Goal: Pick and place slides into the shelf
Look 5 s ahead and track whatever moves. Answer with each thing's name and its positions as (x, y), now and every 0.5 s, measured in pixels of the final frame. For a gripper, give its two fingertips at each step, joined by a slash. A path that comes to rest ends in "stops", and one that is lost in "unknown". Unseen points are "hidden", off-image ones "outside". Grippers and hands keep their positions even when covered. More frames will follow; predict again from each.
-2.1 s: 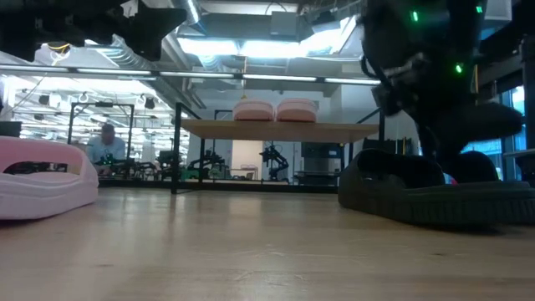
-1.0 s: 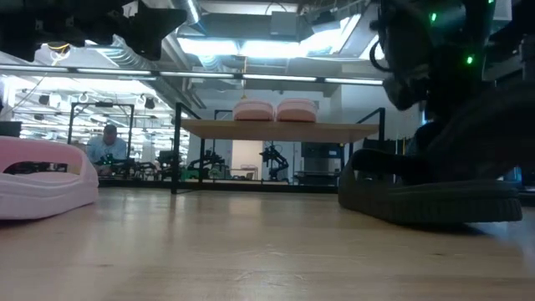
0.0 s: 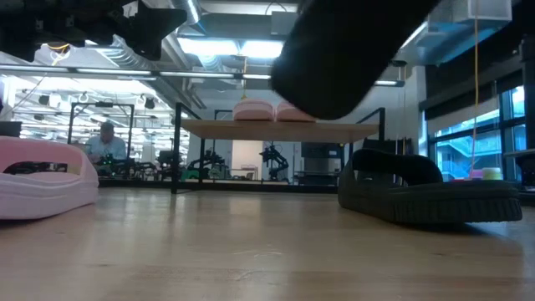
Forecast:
black slide sandal: (354, 42) (325, 92) (318, 135) (326, 146) (354, 148) (347, 154) (329, 171) (329, 174) (327, 182) stops
black slide sandal: (426, 191) (426, 191) (426, 190) (428, 190) (456, 193) (462, 194) stops
robot's left gripper: (184, 14)/outside (183, 19)/outside (184, 19)/outside (185, 21)/outside (185, 24)/(156, 2) (185, 24)/(156, 2) stops
robot's right gripper: (337, 51)/(336, 51) (296, 111)/(296, 111) (299, 150)/(299, 149) (316, 161)/(316, 161) (347, 167)/(347, 166) (320, 141)/(320, 141) (324, 170)/(324, 169) (323, 174)/(322, 168) (328, 177)/(326, 165) (326, 177)/(324, 165) (305, 158)/(303, 144)

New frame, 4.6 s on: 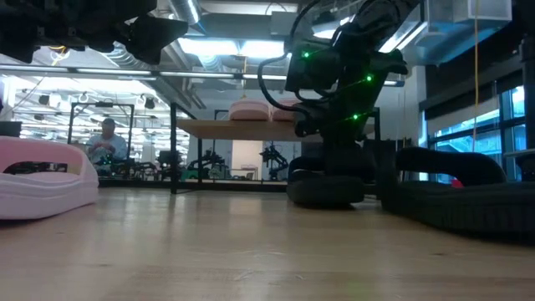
robot's left gripper: (185, 26)/(156, 4) (185, 29)/(155, 8) (184, 31)/(155, 10) (184, 31)/(155, 10) (183, 39)/(153, 18) stops
robot's right gripper: (326, 177)/(323, 165) (304, 155)/(302, 139) (319, 151)/(311, 137) (328, 140)/(307, 154) (319, 188)/(306, 192) (311, 194)/(301, 195) (314, 197)/(309, 192) (316, 196)/(315, 190) (316, 196)/(314, 189) (316, 195)/(314, 187) (311, 186)/(306, 177)

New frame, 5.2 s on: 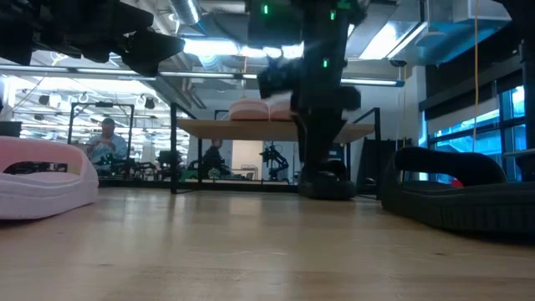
black slide sandal: (462, 194) (462, 194) (462, 194) (462, 194) (462, 194) (461, 193) (459, 185) (456, 177) (399, 85) (314, 65) (297, 100)
robot's right gripper: (309, 169)/(303, 163) (360, 94)/(341, 95) (448, 89)/(418, 82) (475, 170)/(446, 141) (446, 174)/(426, 144) (432, 166)/(424, 152) (430, 159)/(429, 158) (429, 158)/(429, 158) (364, 82)/(364, 82) (287, 59)/(287, 59) (274, 99)/(274, 99)

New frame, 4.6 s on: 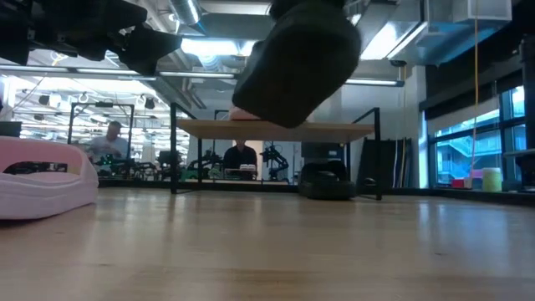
black slide sandal: (326, 180) (329, 180) (332, 180) (336, 181) stops
black slide sandal: (297, 65) (297, 109) (297, 153) (297, 179) stops
robot's left gripper: (179, 41)/(147, 18) (179, 41)/(146, 19) (179, 43)/(146, 21) (179, 47)/(147, 26) (179, 48)/(149, 28) (179, 49)/(149, 28) (179, 49)/(149, 28) (179, 49)/(149, 28) (180, 48)/(149, 28) (179, 52)/(148, 33) (177, 53)/(145, 32)
robot's right gripper: (284, 64)/(284, 63) (273, 108)/(273, 108) (281, 150)/(282, 149) (288, 166)/(289, 166) (293, 170)/(293, 170) (292, 173)/(293, 171) (292, 176)/(295, 169) (291, 177)/(295, 164) (288, 166)/(291, 153) (292, 143)/(293, 132) (316, 119)/(305, 120)

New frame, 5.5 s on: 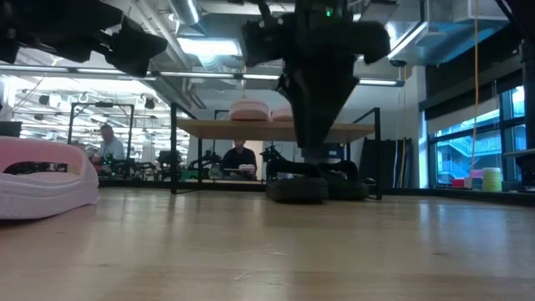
robot's right gripper: (312, 147)/(302, 148) (317, 167)/(310, 170) (311, 174)/(305, 179) (303, 169)/(296, 175) (300, 176)/(295, 181) (298, 181)/(293, 184) (287, 183)/(285, 185) stops

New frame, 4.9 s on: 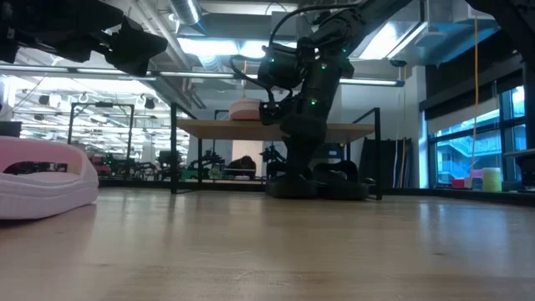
robot's left gripper: (164, 43)/(123, 20) (164, 43)/(123, 19) (164, 43)/(123, 19) (163, 48)/(122, 26) (163, 47)/(122, 25) (154, 14)/outside (158, 9)/outside (131, 18)/outside (107, 54)/(79, 43) (66, 114)/(39, 128) (58, 129)/(40, 153)
robot's right gripper: (286, 184)/(288, 183) (285, 184)/(287, 183) (295, 188)/(295, 186) (304, 107)/(297, 114) (311, 39)/(304, 46) (294, 60)/(285, 62) (328, 70)/(318, 69) (353, 41)/(347, 47) (363, 47)/(356, 51) stops

